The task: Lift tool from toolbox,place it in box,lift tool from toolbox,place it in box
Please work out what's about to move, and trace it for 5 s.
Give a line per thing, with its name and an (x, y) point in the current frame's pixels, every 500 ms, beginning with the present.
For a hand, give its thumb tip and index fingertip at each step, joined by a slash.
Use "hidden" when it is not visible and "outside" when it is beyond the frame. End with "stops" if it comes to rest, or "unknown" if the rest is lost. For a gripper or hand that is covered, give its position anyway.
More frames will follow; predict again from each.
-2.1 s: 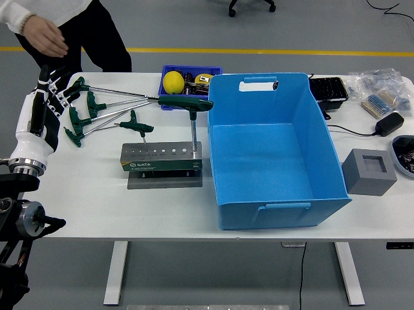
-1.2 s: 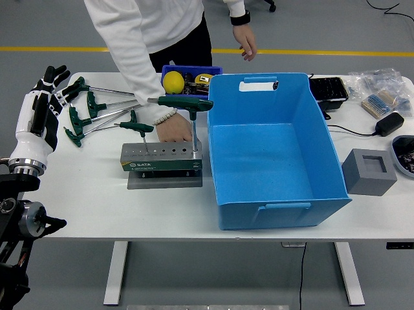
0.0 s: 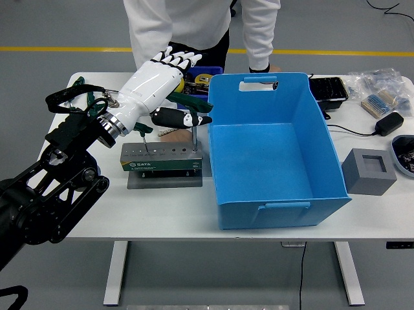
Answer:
large green T-handle hex key: (190, 113) (190, 113) (190, 114) (190, 114) (189, 114) (188, 114) (185, 113) (189, 110) (201, 98) (229, 76) (267, 48)
white and black robot hand: (211, 120)/(201, 56) (217, 126)/(215, 79) (211, 131)/(202, 98) (212, 132)/(196, 106) (210, 128)/(190, 110) (205, 127)/(181, 114) (204, 125)/(175, 112) (212, 116)/(180, 104) (213, 101)/(191, 86) (241, 78)/(216, 61) (278, 53)/(249, 34)
human hand on the left: (196, 143)/(188, 154) (196, 143)/(188, 154) (196, 143)/(188, 154) (196, 143)/(188, 154) (196, 143)/(188, 154) (196, 143)/(188, 154) (198, 146)/(190, 156) (201, 151)/(198, 160) (203, 145)/(195, 155) (193, 139)/(182, 149) (177, 131)/(160, 141)

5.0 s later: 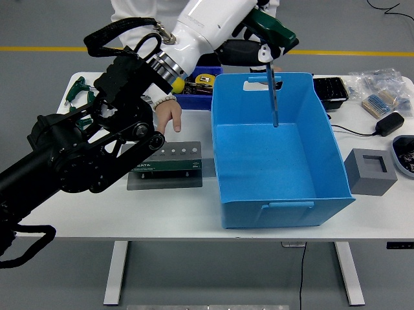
large green T-handle hex key: (267, 48) (287, 136) (285, 138) (249, 150) (248, 162) stops
white and black robot hand: (278, 53)/(249, 34) (301, 145)/(285, 120) (305, 148)/(290, 117) (306, 137)/(313, 79) (267, 124)/(271, 75) (205, 141)/(194, 111) (188, 156)/(172, 134) (174, 160)/(157, 140) (166, 165)/(147, 145) (165, 165)/(144, 146) (165, 161)/(142, 142)
human hand on the left: (177, 131)/(160, 141) (169, 137)/(154, 145) (163, 142)/(133, 149) (164, 143)/(139, 152) (172, 145)/(162, 152) (173, 144)/(163, 152) (174, 143)/(164, 152) (174, 143)/(164, 152) (174, 143)/(164, 152) (174, 143)/(164, 152) (149, 109)/(138, 117)

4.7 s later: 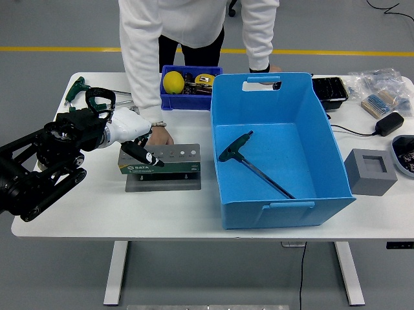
small green T-handle hex key: (138, 134) (140, 132) (145, 122) (160, 94) (203, 85) (242, 146) (239, 183) (237, 189) stops
white and black robot hand: (164, 165)/(142, 145) (166, 159)/(142, 139) (167, 146)/(144, 127) (176, 115)/(157, 100) (221, 104)/(197, 91) (261, 140)/(255, 114) (259, 134)/(260, 80) (165, 78)/(157, 56) (107, 74)/(115, 70) (71, 84)/(98, 89) (66, 85)/(92, 90)
human hand on the left: (173, 143)/(164, 152) (133, 86)/(121, 93) (108, 51)/(96, 57) outside outside outside outside outside outside outside outside
human hand on the right: (260, 80)/(277, 83) (261, 79)/(278, 81) (238, 69)/(251, 72) (158, 43)/(164, 48) (54, 31)/(61, 37) outside outside outside outside outside outside

